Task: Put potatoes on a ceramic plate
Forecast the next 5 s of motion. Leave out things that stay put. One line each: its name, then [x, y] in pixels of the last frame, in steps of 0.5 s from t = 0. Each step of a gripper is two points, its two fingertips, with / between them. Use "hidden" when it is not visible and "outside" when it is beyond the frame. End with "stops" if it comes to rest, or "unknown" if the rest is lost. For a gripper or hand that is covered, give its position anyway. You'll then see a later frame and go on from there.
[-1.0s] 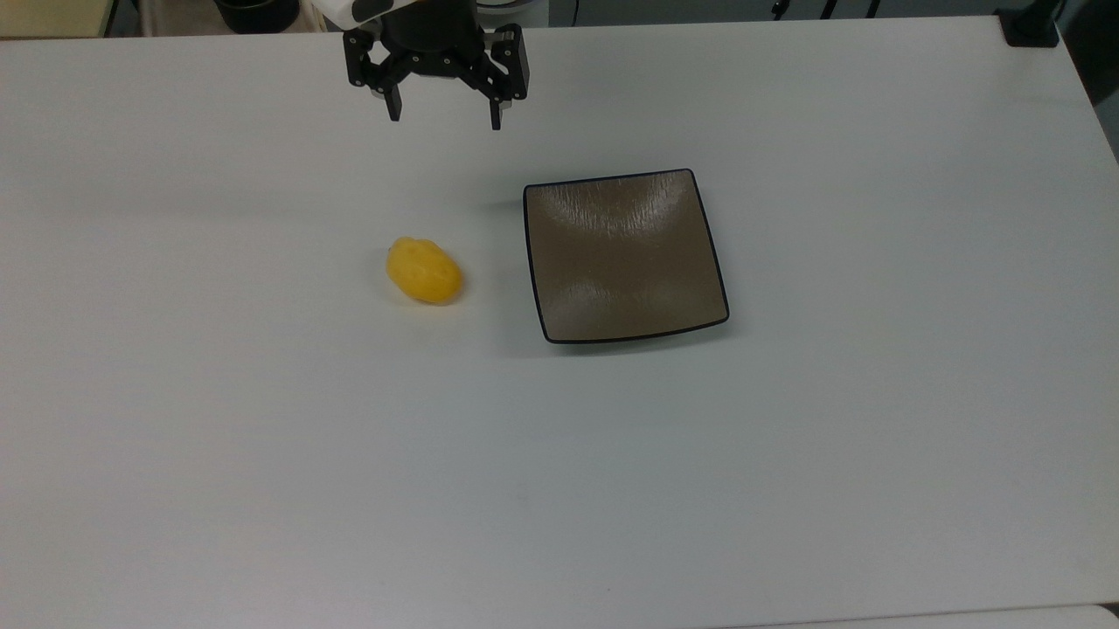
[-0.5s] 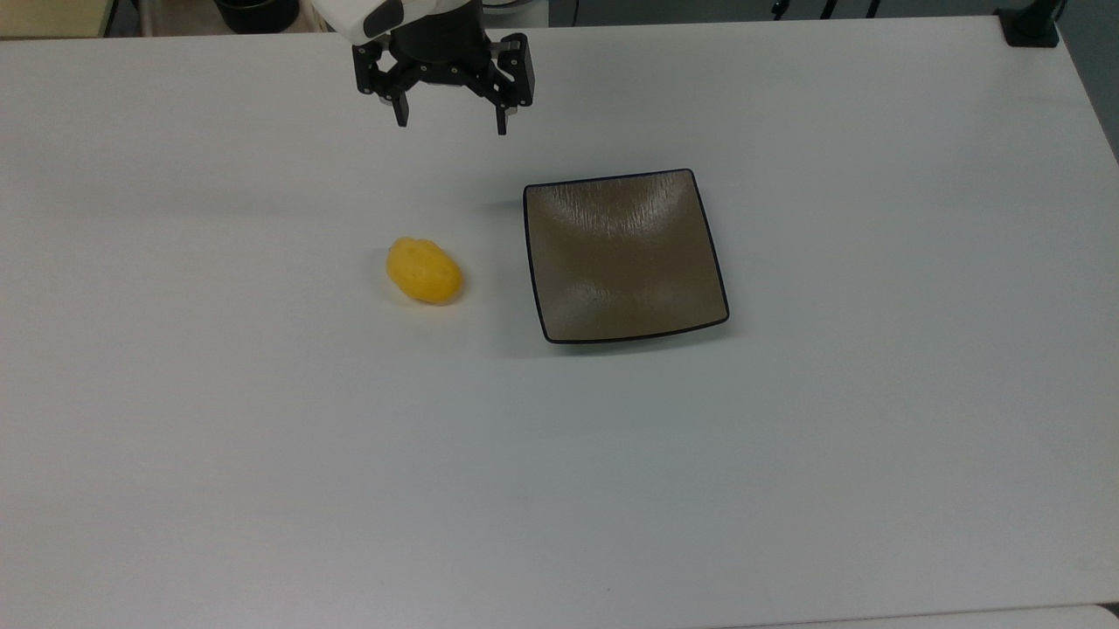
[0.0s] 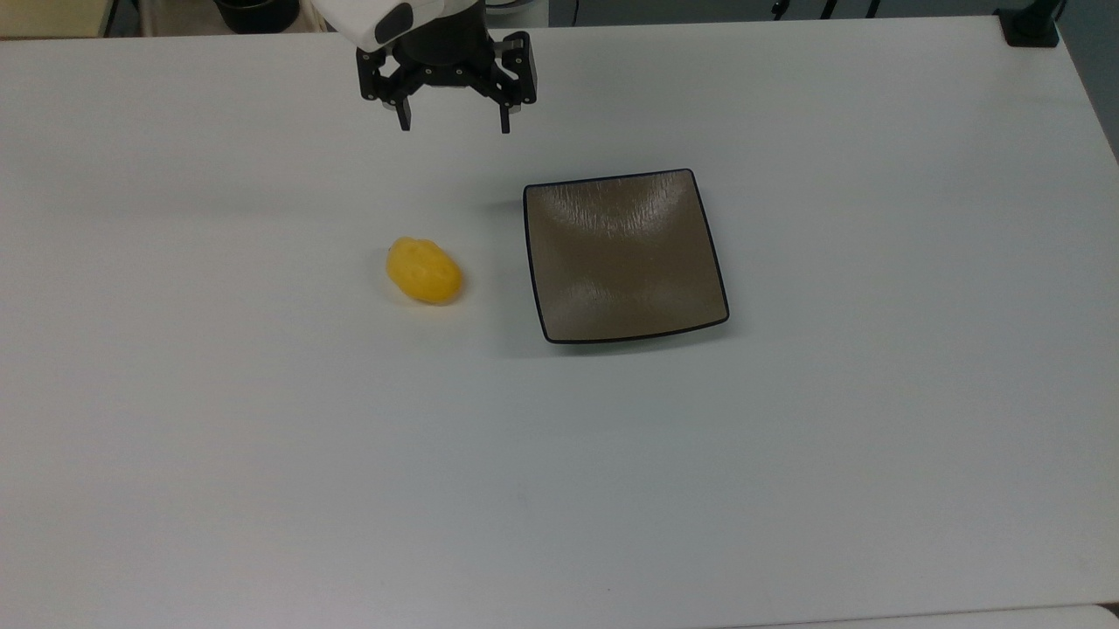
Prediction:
yellow potato: [425, 271] [425, 271] [425, 271] [425, 271] [425, 271] [425, 272] [426, 274] [433, 264] [463, 246] [510, 241] [558, 244]
gripper: [412, 123]/[501, 125] [410, 141]/[497, 127] [383, 197]/[463, 173] [375, 260]/[443, 230] [388, 279]/[450, 246] [396, 300]/[451, 266] [407, 299]/[448, 273] [397, 292]/[443, 271] [433, 256]/[491, 249] [489, 243]/[548, 247] [518, 238]/[584, 248]

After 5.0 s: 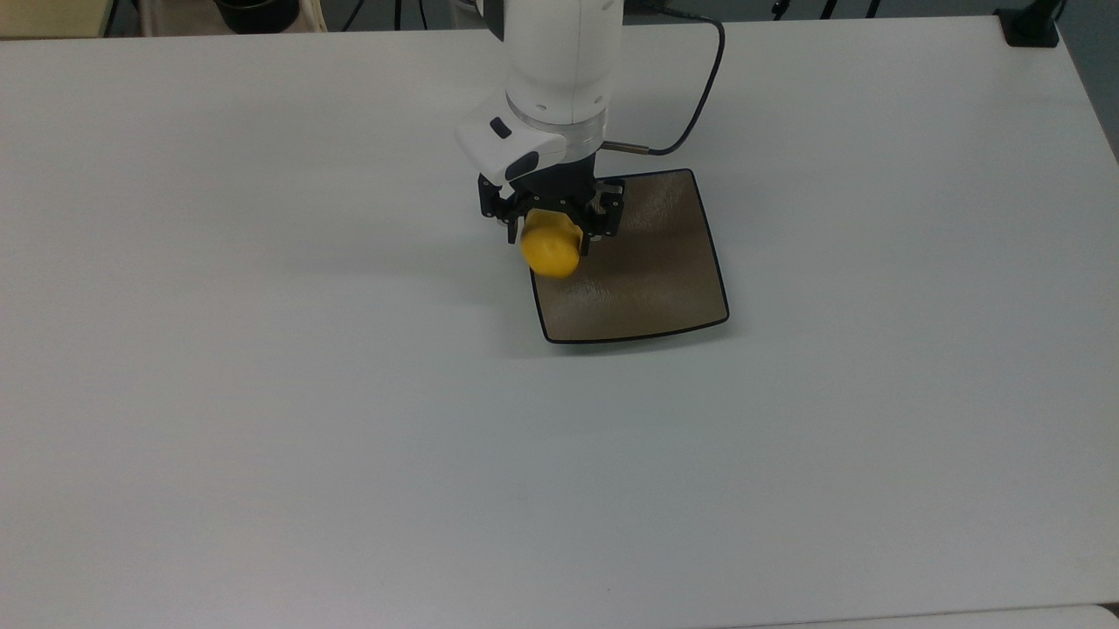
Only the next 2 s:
yellow potato: [551, 243] [643, 254] [633, 255] stops
gripper: [518, 239]/[579, 248] [514, 234]/[593, 247] [501, 191]/[581, 195] [469, 93]/[555, 99] [411, 38]/[502, 40]

